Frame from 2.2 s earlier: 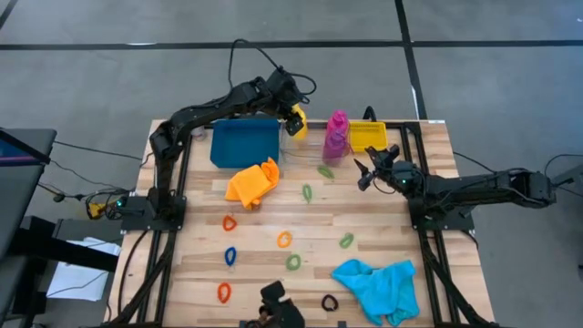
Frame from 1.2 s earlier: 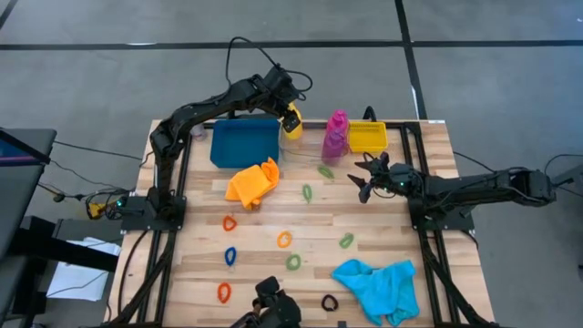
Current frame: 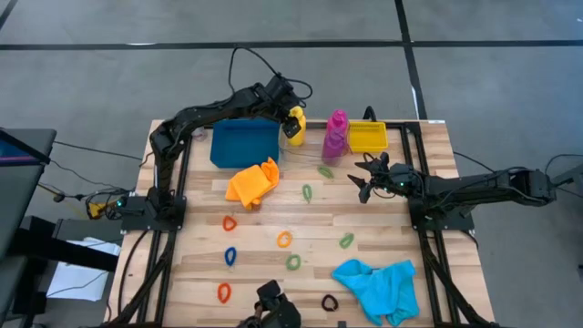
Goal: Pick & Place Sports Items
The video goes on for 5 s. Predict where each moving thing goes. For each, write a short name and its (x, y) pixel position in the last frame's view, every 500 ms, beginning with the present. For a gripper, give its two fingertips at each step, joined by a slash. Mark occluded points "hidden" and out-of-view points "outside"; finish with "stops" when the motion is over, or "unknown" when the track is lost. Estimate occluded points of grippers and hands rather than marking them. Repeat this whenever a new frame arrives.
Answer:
robot's left gripper: (291, 114)/(297, 123) (289, 113)/(296, 122) (302, 129)/(306, 138) (325, 169)/(325, 173) (327, 174)/(327, 174) (333, 168)/(333, 168) (330, 154)/(330, 154) (335, 158)/(335, 158) (342, 169)/(342, 169) (328, 175)/(330, 182) (299, 186)/(302, 196)

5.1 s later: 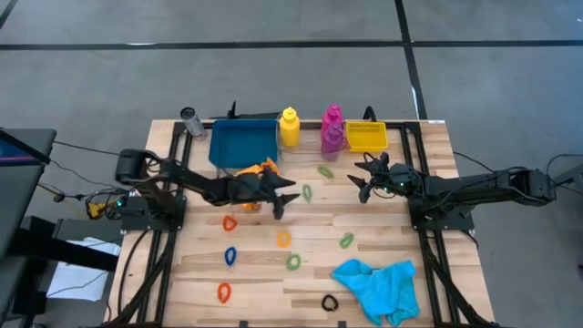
green hair tie: (307, 192) (307, 192) (307, 192) (307, 192) (307, 192) (307, 192) (307, 192) (308, 191) (309, 190) (311, 190) (323, 190)
robot's left gripper: (296, 183)/(300, 194) (295, 188)/(300, 202) (298, 190)/(303, 205) (306, 188)/(313, 203) (304, 194)/(312, 208) (304, 194)/(313, 207) (300, 193)/(310, 204) (297, 191)/(309, 200) (299, 190)/(306, 195) (305, 196)/(306, 197) (317, 196)/(317, 197)

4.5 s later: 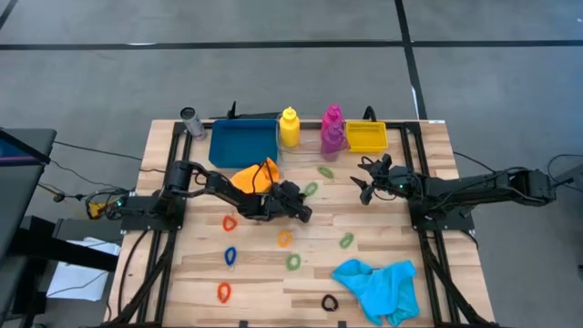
green hair tie: (311, 190) (323, 190) (332, 191) (335, 195) (336, 193) (337, 191) (338, 191) (341, 191) (343, 192) (343, 192) (343, 187)
robot's left gripper: (305, 196)/(306, 197) (317, 196)/(317, 197) (321, 191)/(322, 191) (325, 199)/(325, 199) (328, 195)/(328, 195) (328, 196)/(328, 196) (328, 194)/(328, 194) (334, 196)/(334, 196) (334, 196)/(334, 196) (334, 195)/(334, 198) (326, 185)/(328, 198)
robot's right gripper: (350, 176)/(357, 165) (346, 179)/(351, 167) (346, 195)/(344, 182) (346, 197)/(343, 184) (345, 200)/(342, 187) (346, 198)/(342, 184) (345, 198)/(342, 184) (347, 201)/(343, 188) (344, 193)/(343, 189) (344, 192)/(343, 191) (343, 186)/(343, 185)

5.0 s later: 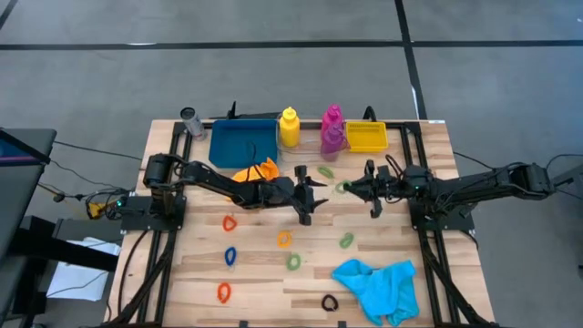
green hair tie: (343, 187) (366, 147) (386, 129) hidden hidden (356, 138) hidden hidden hidden (356, 138) (356, 138)
robot's left gripper: (326, 185)/(328, 198) (326, 183)/(328, 197) (324, 184)/(328, 197) (318, 191)/(323, 202) (317, 195)/(322, 205) (317, 195)/(322, 205) (317, 193)/(322, 204) (318, 178)/(322, 190) stops
robot's right gripper: (343, 186)/(343, 185) (364, 144)/(364, 144) (381, 125)/(382, 125) (370, 124)/(370, 123) (364, 123)/(367, 121) (360, 125)/(365, 123) (342, 139)/(346, 135) (335, 176)/(338, 170) (345, 207)/(347, 202) (346, 241)/(345, 235) (354, 237)/(353, 231)

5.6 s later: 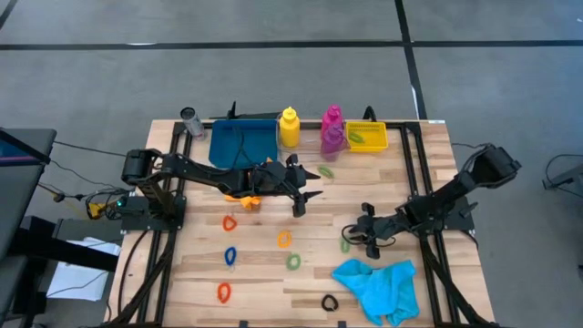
green hair tie: (345, 244) (345, 244) (344, 244) (343, 245) (341, 245) (341, 234) (340, 209) (345, 180) (368, 135) (372, 128) (369, 134)
robot's left gripper: (321, 178)/(323, 191) (321, 178)/(323, 192) (321, 179)/(323, 192) (321, 178)/(323, 192) (321, 179)/(323, 192) (321, 179)/(323, 192) (317, 184)/(319, 196) (316, 185)/(318, 198) (316, 192)/(319, 204) (317, 203)/(319, 216) (317, 203)/(319, 215)
robot's right gripper: (350, 239)/(350, 233) (349, 243)/(348, 237) (345, 246)/(344, 240) (344, 242)/(343, 236) (340, 244)/(339, 239) (337, 240)/(337, 240) (333, 228)/(333, 228) (343, 167)/(343, 166) (370, 125)/(371, 125) stops

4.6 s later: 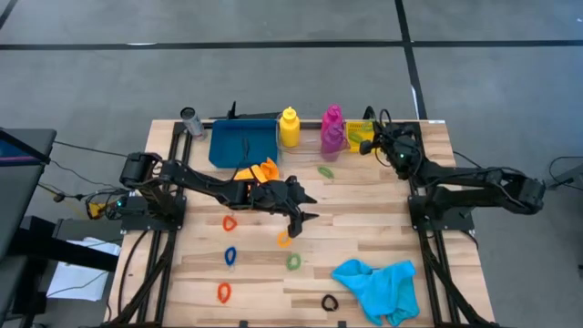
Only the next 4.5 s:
green hair tie: (372, 128) (369, 136) (366, 143) stops
robot's left gripper: (317, 203)/(319, 216) (317, 203)/(319, 215) (317, 203)/(319, 215) (317, 200)/(319, 212) (320, 185)/(322, 197) (323, 163)/(327, 174) stops
robot's right gripper: (373, 122)/(374, 122) (372, 124)/(375, 123) (372, 123)/(377, 121) (361, 130)/(366, 127) (340, 164)/(343, 159) (348, 180)/(351, 175) (348, 192)/(351, 188) (338, 192)/(341, 188) (331, 192)/(334, 188) (332, 185)/(336, 181)

